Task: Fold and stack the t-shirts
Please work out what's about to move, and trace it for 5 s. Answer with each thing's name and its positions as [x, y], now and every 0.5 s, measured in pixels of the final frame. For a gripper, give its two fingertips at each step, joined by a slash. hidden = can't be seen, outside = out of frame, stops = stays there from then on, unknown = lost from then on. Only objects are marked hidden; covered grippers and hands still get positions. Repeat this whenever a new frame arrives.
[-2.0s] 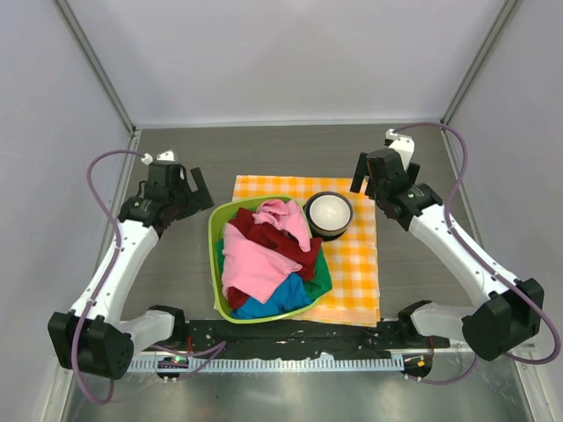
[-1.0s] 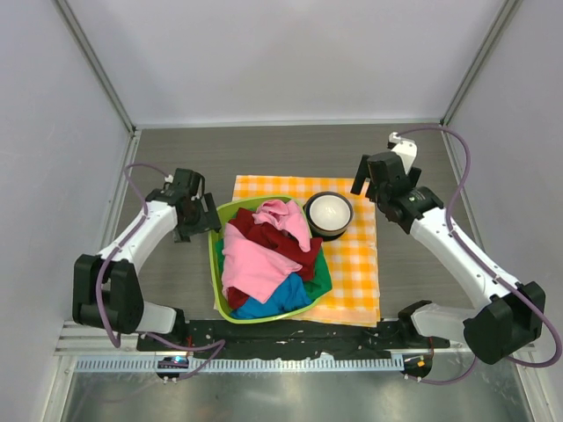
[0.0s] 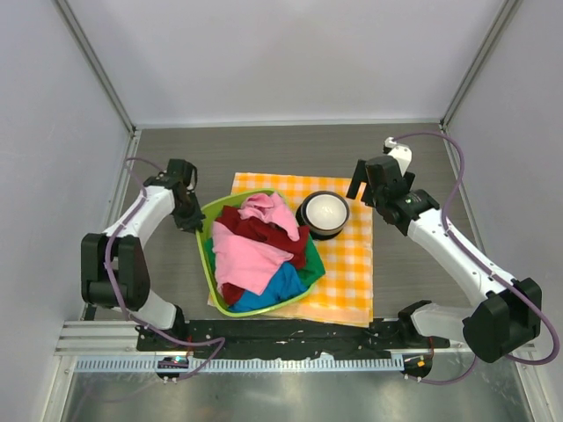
lime green basket: [256, 252] [223, 214] [213, 187] [204, 166] [202, 168] [200, 169] [201, 169] [203, 170] [208, 172] [213, 172] [213, 172]
pink t-shirt: [252, 245] [217, 207] [208, 178] [199, 155] [198, 159] [197, 161] [199, 162] [201, 162] [207, 165] stops
dark red t-shirt: [259, 242] [221, 203] [209, 177] [198, 156] [197, 157] [195, 158] [197, 159] [198, 160] [205, 162] [209, 164] [209, 164]
blue t-shirt: [273, 289] [251, 235] [247, 196] [243, 164] [242, 163] [241, 162] [243, 163] [245, 164] [251, 167] [256, 169] [256, 169]
green t-shirt: [279, 258] [244, 210] [233, 178] [223, 152] [219, 152] [216, 151] [218, 152] [219, 153] [226, 155] [230, 156] [230, 156]
orange checkered cloth: [296, 249] [284, 244] [282, 241] [282, 239] [283, 239] [284, 237] [296, 228] [312, 218] [329, 211] [335, 209] [335, 209]
black bowl with white interior: [324, 214] [317, 212] [316, 211] [315, 210] [316, 209] [317, 207] [324, 196] [335, 182] [347, 172] [354, 167] [355, 166]
robot's left gripper: [199, 230]/[199, 230] [159, 200]/[160, 200] [156, 195]/[156, 194] [153, 183]/[155, 170] [160, 218]/[165, 190] [157, 232]/[168, 203] [160, 239]/[173, 212] [160, 239]/[174, 212] [160, 239]/[175, 212] [163, 240]/[178, 213] [204, 226]/[223, 204]
robot's right gripper: [355, 188]/[386, 196] [350, 189]/[380, 196] [346, 194]/[376, 201] [335, 202]/[365, 205] [289, 249]/[316, 238] [277, 255]/[304, 245] [288, 229]/[316, 226] [312, 208]/[339, 213] [347, 198]/[373, 207] [348, 197]/[374, 205] [320, 207]/[349, 207]

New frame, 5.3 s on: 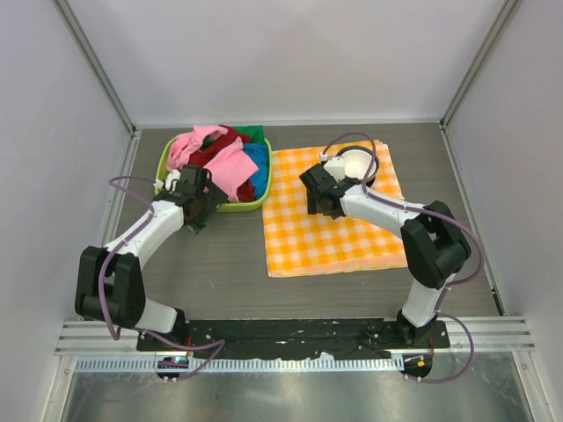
lime green basket: [213, 172] [213, 172] [226, 170] [214, 174] [193, 179] [186, 179] [186, 179] [186, 179] [184, 175] [168, 167] [152, 162]
pink t-shirt: [211, 165] [211, 165] [220, 161] [204, 163] [184, 167] [179, 167] [179, 167] [179, 167] [177, 163] [160, 156] [145, 152]
dark red t-shirt: [209, 164] [209, 164] [222, 160] [208, 164] [188, 169] [183, 169] [183, 169] [183, 169] [181, 165] [167, 157] [154, 153]
blue t-shirt: [256, 169] [256, 169] [260, 174] [238, 185] [217, 191] [215, 192] [215, 192] [215, 192] [208, 192] [182, 191] [158, 188]
green t-shirt: [230, 156] [230, 156] [245, 156] [234, 161] [214, 166] [210, 166] [210, 166] [210, 166] [204, 167] [182, 166] [165, 162]
robot's left gripper: [206, 223]/[224, 200] [210, 213]/[222, 195] [209, 202]/[210, 201] [175, 197]/[176, 196] [145, 219]/[163, 197] [191, 212]/[212, 190] [226, 179]/[247, 159] [239, 174]/[260, 157] [240, 180]/[242, 180] [218, 193]/[221, 193] [191, 182]/[194, 182]
robot's right gripper: [321, 208]/[350, 208] [326, 214]/[355, 212] [323, 217]/[352, 215] [320, 218]/[349, 215] [314, 220]/[343, 217] [314, 221]/[343, 217] [316, 215]/[345, 213] [318, 218]/[347, 216] [318, 221]/[347, 219] [310, 223]/[339, 221] [307, 224]/[336, 221]

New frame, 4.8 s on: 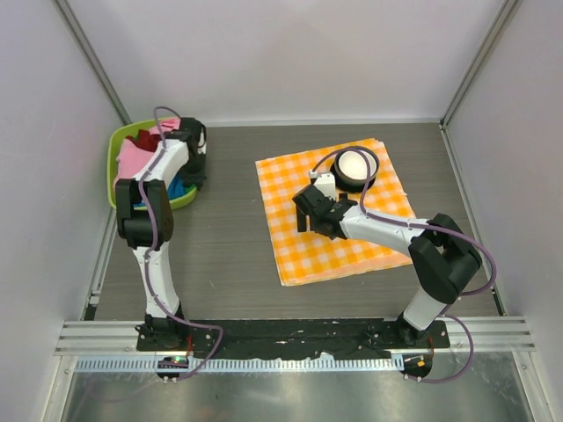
blue t-shirt: [163, 191] [153, 185] [147, 182] stops
orange checkered cloth: [333, 212] [333, 212] [334, 209] [343, 199] [362, 188] [381, 178] [389, 172] stops
black bowl with white interior: [355, 167] [355, 167] [356, 167] [358, 165] [382, 158] [401, 148] [410, 142] stops
robot's left gripper: [196, 188]/[199, 188] [178, 178]/[205, 179] [203, 192]/[232, 192] [224, 212]/[253, 209] [225, 211]/[255, 208] [227, 210]/[256, 208] [228, 208]/[257, 206] [230, 208]/[259, 205] [229, 209]/[258, 204] [213, 172]/[243, 164] [151, 169]/[173, 149]
robot's right gripper: [308, 223]/[337, 221] [304, 226]/[333, 221] [305, 223]/[333, 221] [317, 200]/[343, 204] [341, 182]/[366, 192] [357, 167]/[380, 177] [366, 156]/[389, 166] [370, 154]/[394, 164] [349, 181]/[375, 186] [306, 172]/[338, 172] [288, 218]/[318, 210]

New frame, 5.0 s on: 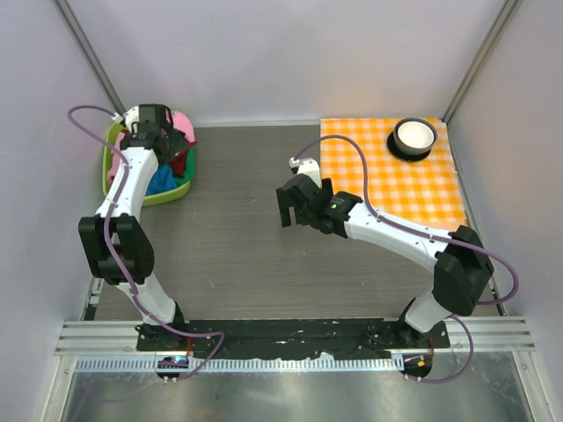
pink t-shirt: [145, 149] [145, 149] [145, 149] [145, 149] [147, 145] [172, 142] [207, 166] [246, 199] [285, 233] [289, 236] [289, 236]
robot's left gripper: [154, 169]/[177, 149] [141, 173]/[157, 155] [144, 166]/[155, 152] [153, 164]/[155, 162] [145, 168]/[145, 168] [168, 141]/[168, 141] [249, 110]/[249, 110] [300, 258]/[300, 258] [351, 297]/[351, 297] [333, 267]/[365, 285] [236, 196]/[268, 191]
robot's right gripper: [288, 214]/[318, 208] [280, 227]/[310, 218] [278, 233]/[307, 223] [277, 236]/[306, 226] [271, 249]/[298, 236] [267, 249]/[296, 237] [284, 236]/[315, 229] [308, 225]/[342, 220] [317, 215]/[352, 211] [348, 198]/[380, 202] [299, 187]/[327, 187]

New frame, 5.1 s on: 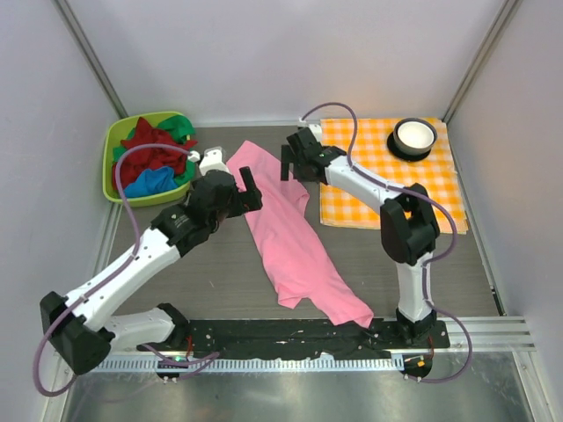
pink t-shirt: [289, 236] [289, 236] [289, 236] [289, 236] [289, 236] [291, 238] [320, 209] [330, 224] [330, 233] [326, 216] [321, 193]
robot's left gripper: [230, 199]/[260, 192] [225, 209]/[250, 194] [218, 207]/[241, 191] [213, 214]/[235, 196] [213, 222]/[234, 205] [217, 222]/[237, 204] [222, 218]/[242, 200] [244, 205]/[263, 188] [287, 180]/[303, 165] [295, 179]/[302, 173] [290, 171]/[290, 171]
robot's right gripper: [288, 176]/[316, 175] [260, 155]/[284, 156] [249, 148]/[272, 149] [242, 156]/[264, 156] [259, 162]/[264, 162] [282, 157]/[282, 157] [354, 80]/[354, 80] [380, 149]/[380, 149] [388, 159]/[388, 159] [390, 163]/[390, 163] [399, 157]/[399, 157]

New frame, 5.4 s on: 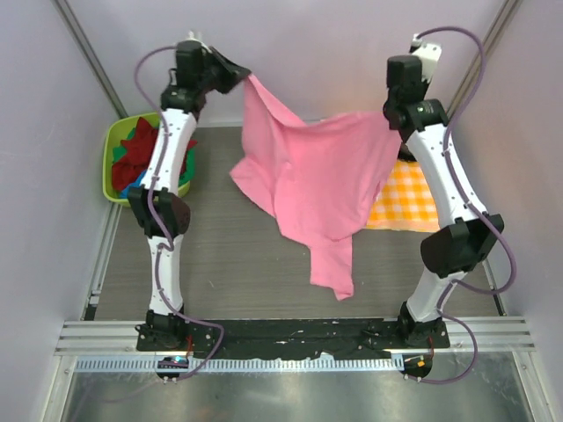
pink t-shirt: [317, 176] [327, 124] [321, 153] [310, 236] [302, 220] [299, 210] [301, 215] stops
robot's left gripper: [250, 71]/[250, 71] [206, 60]/[206, 60] [148, 54]/[148, 54] [146, 97]/[146, 97] [209, 156]/[209, 156] [199, 142]/[211, 122] [213, 177]/[228, 157] [219, 231]/[240, 214] [215, 253]/[237, 236] [218, 246]/[240, 230] [214, 269]/[239, 255]
robot's right gripper: [408, 98]/[408, 98] [419, 47]/[419, 47] [480, 68]/[480, 68] [498, 79]/[498, 79] [360, 116]/[360, 116] [346, 104]/[376, 108] [354, 145]/[384, 150] [359, 203]/[389, 208] [348, 246]/[377, 253] [345, 262]/[372, 270] [338, 276]/[366, 283]

